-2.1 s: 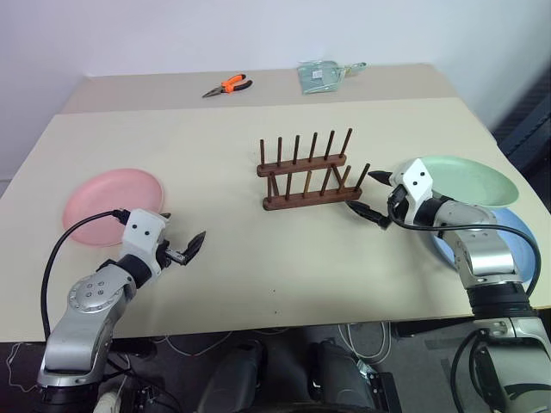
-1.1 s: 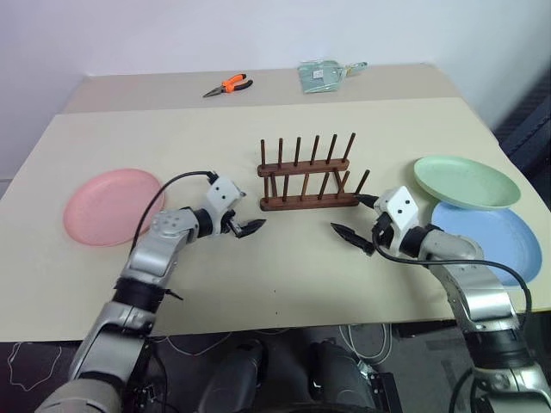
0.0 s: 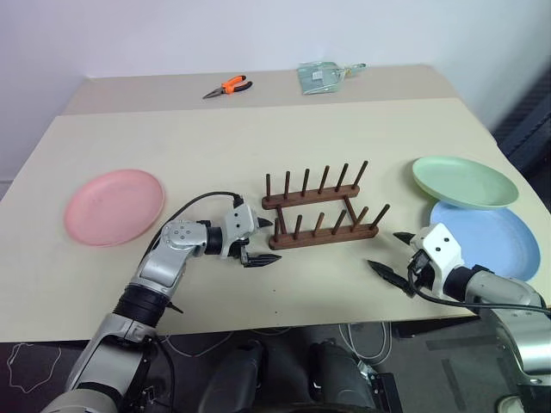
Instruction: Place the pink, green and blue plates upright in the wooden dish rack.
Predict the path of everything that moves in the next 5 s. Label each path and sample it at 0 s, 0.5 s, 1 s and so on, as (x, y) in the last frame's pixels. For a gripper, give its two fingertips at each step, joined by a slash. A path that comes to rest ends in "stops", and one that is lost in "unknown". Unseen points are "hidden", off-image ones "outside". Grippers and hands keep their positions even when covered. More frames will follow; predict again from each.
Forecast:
wooden dish rack: (321, 213) (321, 209) (319, 189) (312, 178) (310, 177) stops
pink plate: (114, 206) (116, 206) (121, 205) (115, 207) (112, 207) (120, 191) (175, 120) (274, 96) (307, 92) (349, 73) (355, 106)
left gripper: (274, 224)/(282, 256) (257, 246)/(262, 258) (282, 222)/(288, 229) (225, 205)/(235, 211) (77, 194)/(92, 194) (88, 204)/(94, 213) (128, 129)/(134, 140) (226, 88)/(226, 99) (214, 97)/(228, 101) (208, 133)/(241, 140) (255, 192)/(281, 217)
right gripper: (367, 260)/(393, 233) (372, 252)/(375, 247) (356, 219)/(361, 215) (331, 222)/(341, 208) (288, 238)/(306, 205) (283, 233)/(300, 198) (284, 206)/(302, 166) (278, 170)/(284, 135) (309, 136)/(313, 129) (340, 113)/(352, 110) (342, 123)/(354, 123)

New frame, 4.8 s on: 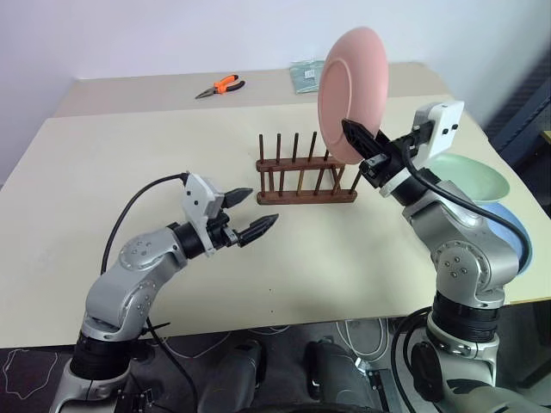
pink plate: (353, 96) (359, 121) (361, 142) (357, 141) stops
green plate: (458, 179) (458, 179) (458, 179) (458, 179) (458, 176) (412, 123) (366, 71) (340, 83) (329, 120) (313, 125) (316, 139)
left gripper: (253, 189)/(279, 214) (258, 195)/(284, 220) (262, 201)/(288, 226) (264, 204)/(288, 231) (265, 206)/(288, 233) (252, 199)/(277, 224) (239, 191)/(265, 215) (233, 190)/(259, 212) (232, 191)/(259, 214) (236, 195)/(262, 218) (242, 198)/(267, 221)
right gripper: (342, 119)/(353, 119) (343, 130)/(355, 129) (347, 134)/(371, 129) (426, 127)/(475, 109) (444, 200)/(454, 176) (402, 143)/(412, 129) (359, 86)/(371, 81) (329, 94)/(342, 94) (317, 128)/(329, 128) (298, 120)/(330, 103) (344, 103)/(384, 80)

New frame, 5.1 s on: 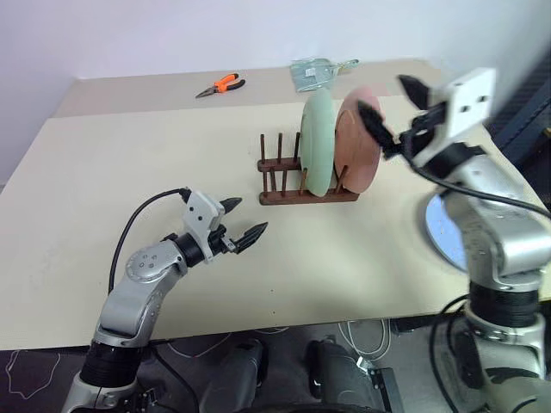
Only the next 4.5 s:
pink plate: (356, 140) (349, 139) (353, 139) (354, 139) (347, 138) (343, 138) (343, 138) (344, 138) stops
green plate: (318, 142) (307, 140) (313, 140) (314, 141) (306, 141) (301, 140) (301, 140) (303, 140) (307, 141) (307, 141)
blue plate: (478, 232) (472, 228) (482, 192) (461, 61) (335, 80) (259, 103) (261, 140) (258, 144) (265, 144) (265, 144)
left gripper: (243, 198)/(269, 222) (258, 202)/(282, 228) (265, 206)/(288, 233) (253, 204)/(276, 229) (211, 198)/(238, 219) (190, 195)/(219, 214) (200, 199)/(228, 219) (203, 202)/(231, 222) (203, 208)/(231, 228) (202, 213)/(229, 231)
right gripper: (356, 100)/(398, 76) (411, 222)/(443, 207) (439, 195)/(448, 190) (427, 72)/(442, 72) (326, 59)/(325, 56) (262, 65)/(253, 61) (264, 99)/(251, 94) (294, 85)/(281, 70) (376, 135)/(403, 116) (383, 208)/(404, 193)

